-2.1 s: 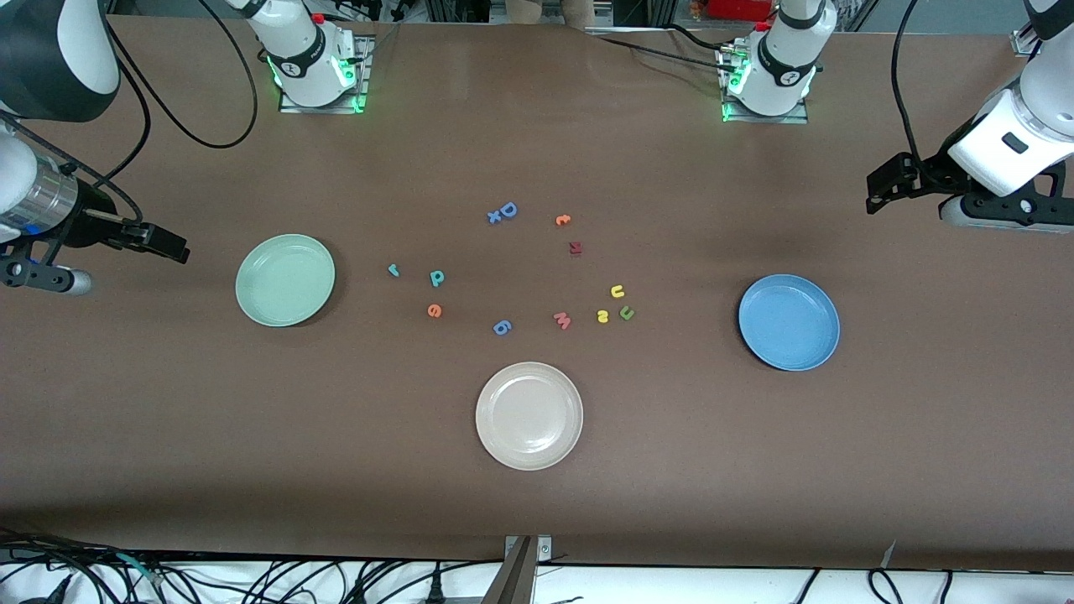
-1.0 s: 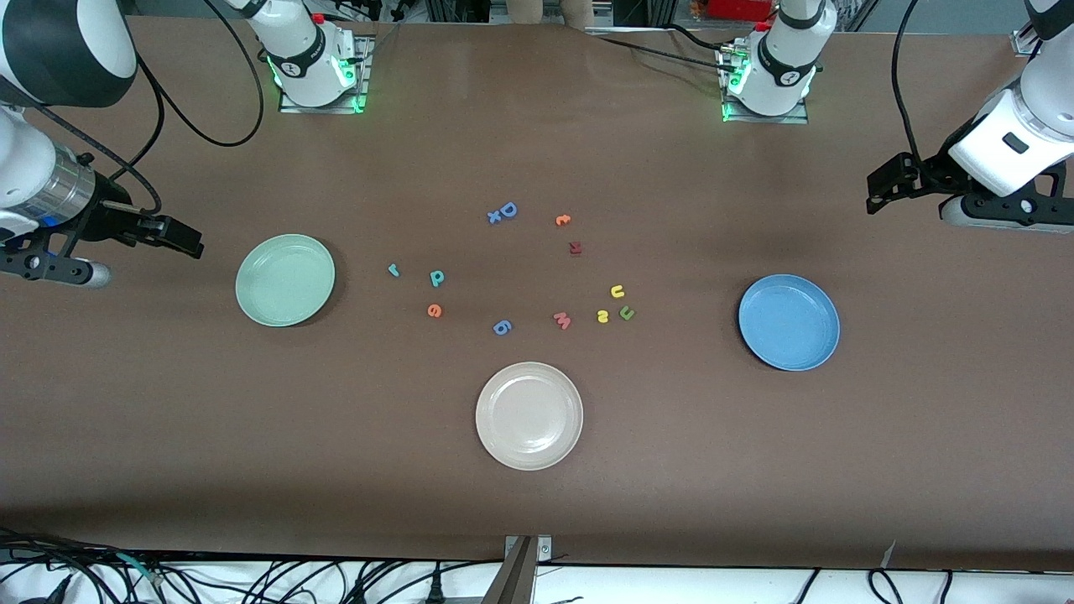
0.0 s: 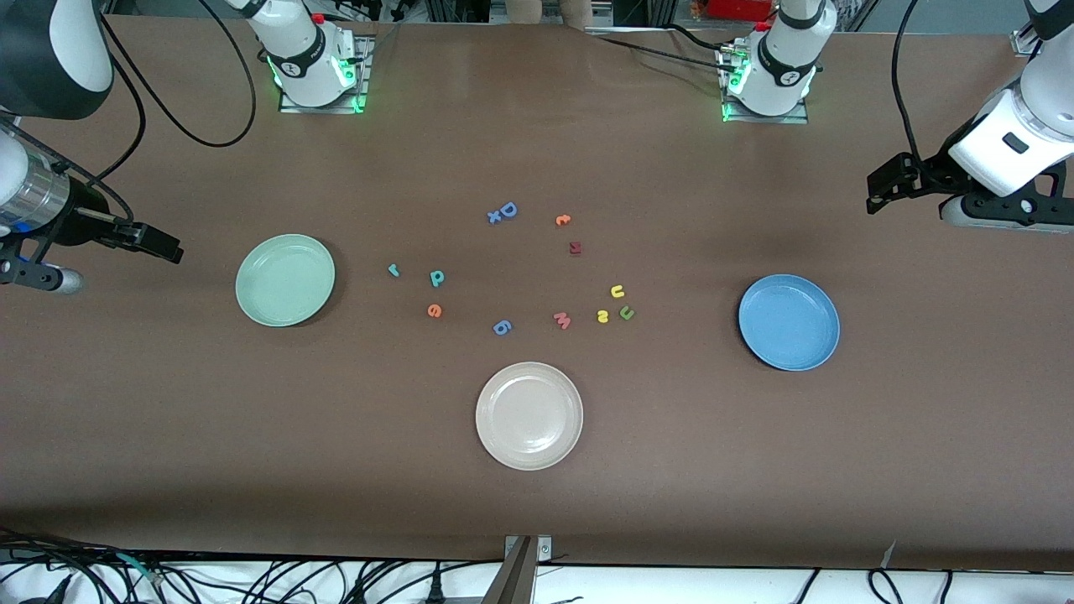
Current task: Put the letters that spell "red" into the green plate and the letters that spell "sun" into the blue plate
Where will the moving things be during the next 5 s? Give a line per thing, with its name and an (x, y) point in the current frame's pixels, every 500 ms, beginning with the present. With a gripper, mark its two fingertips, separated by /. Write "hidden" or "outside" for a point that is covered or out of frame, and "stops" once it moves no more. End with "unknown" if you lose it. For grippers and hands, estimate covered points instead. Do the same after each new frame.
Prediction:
robot's left gripper: (869, 208)/(935, 213) (871, 208)/(937, 213) (843, 215)/(907, 222) (774, 226)/(833, 239) (673, 265)/(724, 275) (611, 284)/(658, 293) (610, 309)/(653, 320) (612, 308)/(652, 321) (618, 313)/(636, 319) stops
robot's right gripper: (120, 244)/(178, 258) (122, 242)/(180, 256) (122, 243)/(180, 256) (123, 243)/(180, 256) (149, 244)/(205, 258) (242, 254)/(293, 265) (328, 268)/(372, 274) (360, 268)/(399, 275) (375, 269)/(404, 274) stops

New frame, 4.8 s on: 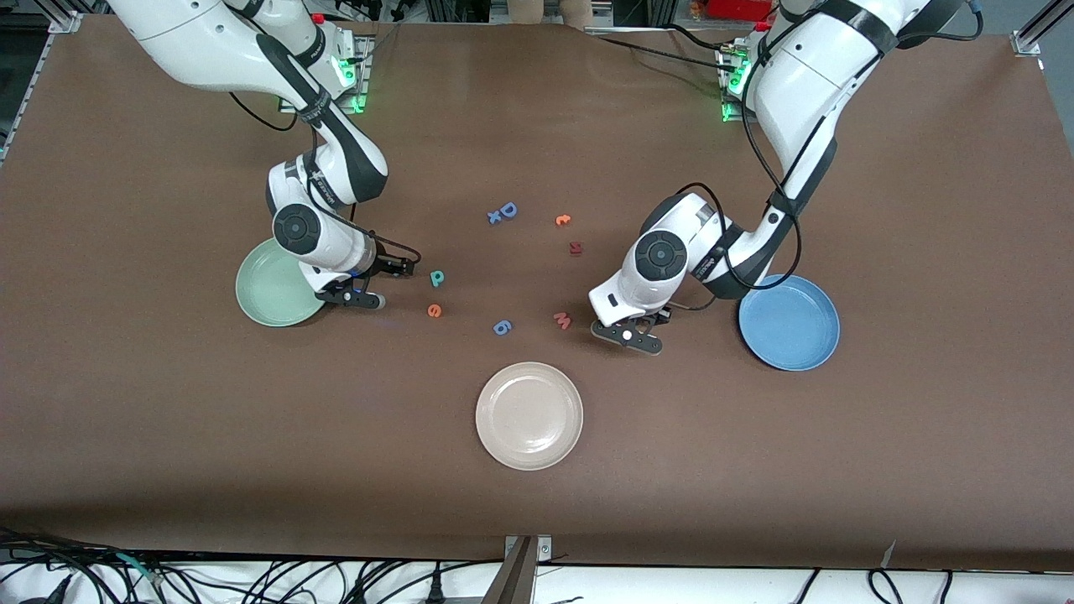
teal letter r: hidden hidden hidden (396, 275) hidden hidden hidden hidden hidden hidden (292, 273)
robot's left gripper: (617, 313)/(636, 319) (614, 309)/(633, 315) (615, 309)/(632, 314) (622, 311)/(634, 315) (669, 315)/(682, 318) (752, 327)/(765, 330) (765, 319)/(779, 323) (741, 315)/(782, 327) (660, 297)/(705, 305) (599, 305)/(642, 312) (587, 310)/(623, 317)
robot's right gripper: (378, 266)/(406, 271) (383, 269)/(405, 272) (392, 270)/(403, 272) (392, 270)/(399, 271) (351, 256)/(359, 258) (257, 262)/(265, 263) (278, 265)/(286, 266) (269, 266)/(292, 270) (299, 256)/(339, 266) (380, 254)/(418, 270) (412, 265)/(448, 279)

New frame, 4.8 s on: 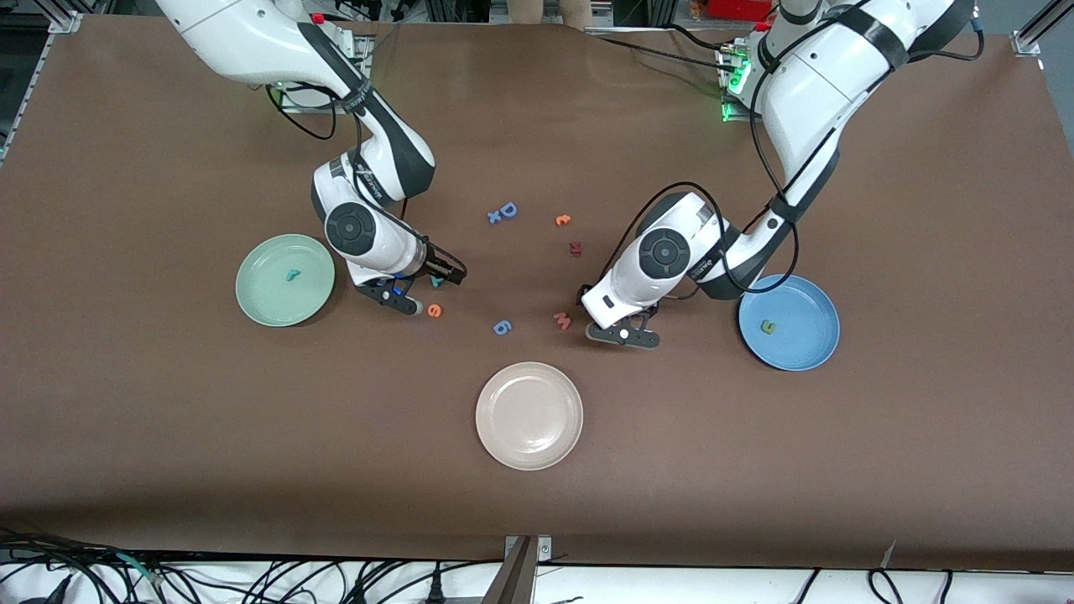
robot's left gripper: (588, 307)/(626, 314) (590, 312)/(624, 320) (591, 314)/(620, 320) (593, 314)/(617, 320) (600, 317)/(610, 319) (620, 317)/(630, 319) (688, 320)/(699, 322) (751, 316)/(762, 318) (787, 308)/(798, 309) (778, 304)/(803, 308) (728, 297)/(773, 307)
robot's right gripper: (418, 260)/(454, 276) (415, 272)/(450, 285) (419, 273)/(449, 286) (427, 277)/(443, 284) (427, 277)/(443, 283) (429, 278)/(441, 283) (424, 273)/(437, 278) (361, 268)/(375, 272) (293, 270)/(307, 272) (291, 268)/(318, 272) (326, 283)/(358, 291)

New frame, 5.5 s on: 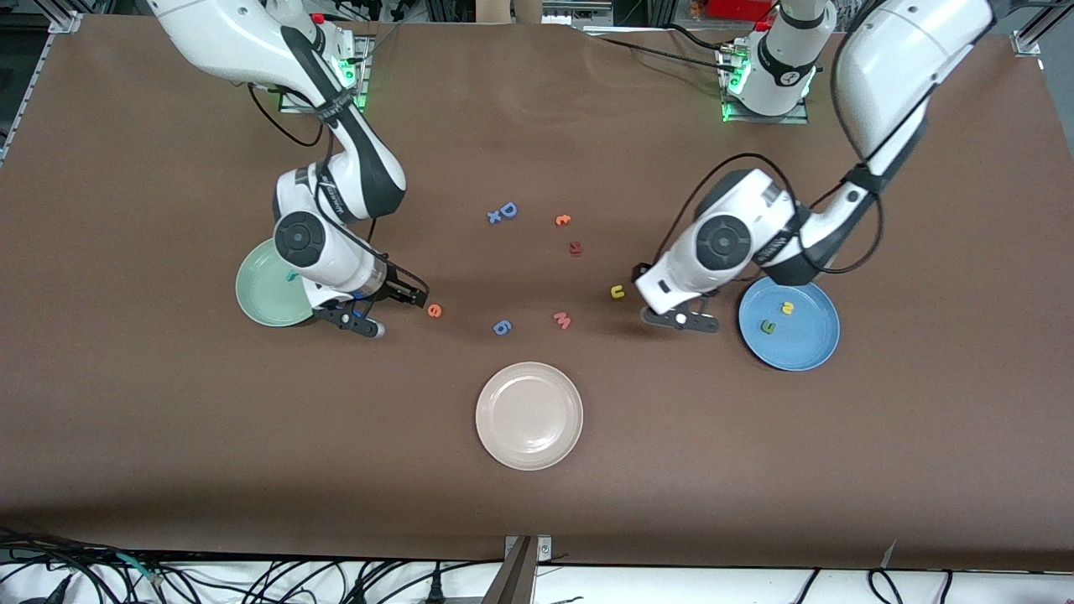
yellow letter n: (618, 292) hidden hidden hidden hidden hidden hidden hidden hidden hidden (790, 344)
robot's left gripper: (646, 283)/(691, 290) (603, 280)/(645, 284) (601, 283)/(633, 286) (603, 287)/(632, 290) (606, 289)/(625, 291) (610, 291)/(623, 293) (646, 299)/(660, 300) (724, 321)/(739, 323) (804, 335)/(818, 339) (788, 337)/(801, 341) (780, 335)/(816, 345)
robot's right gripper: (388, 290)/(418, 302) (417, 301)/(445, 314) (422, 305)/(450, 317) (422, 306)/(448, 317) (429, 310)/(441, 316) (419, 307)/(431, 313) (332, 289)/(346, 294) (269, 279)/(283, 281) (271, 272)/(284, 274) (259, 272)/(273, 273) (247, 274)/(277, 277)

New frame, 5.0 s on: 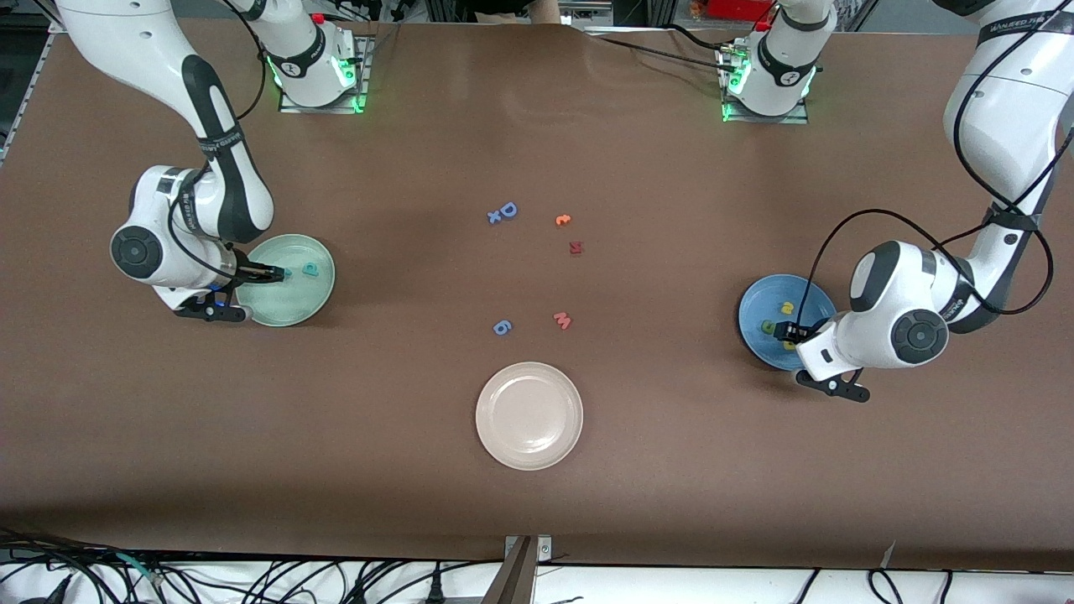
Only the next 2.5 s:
robot's left gripper: (780, 335)/(816, 345) (791, 333)/(839, 348) (838, 277)/(899, 292) (871, 248)/(943, 259) (868, 239)/(936, 246) (859, 207)/(925, 214)
robot's right gripper: (248, 274)/(277, 276) (186, 263)/(234, 268) (105, 263)/(162, 271) (86, 258)/(147, 268) (72, 256)/(129, 267) (67, 266)/(126, 276)

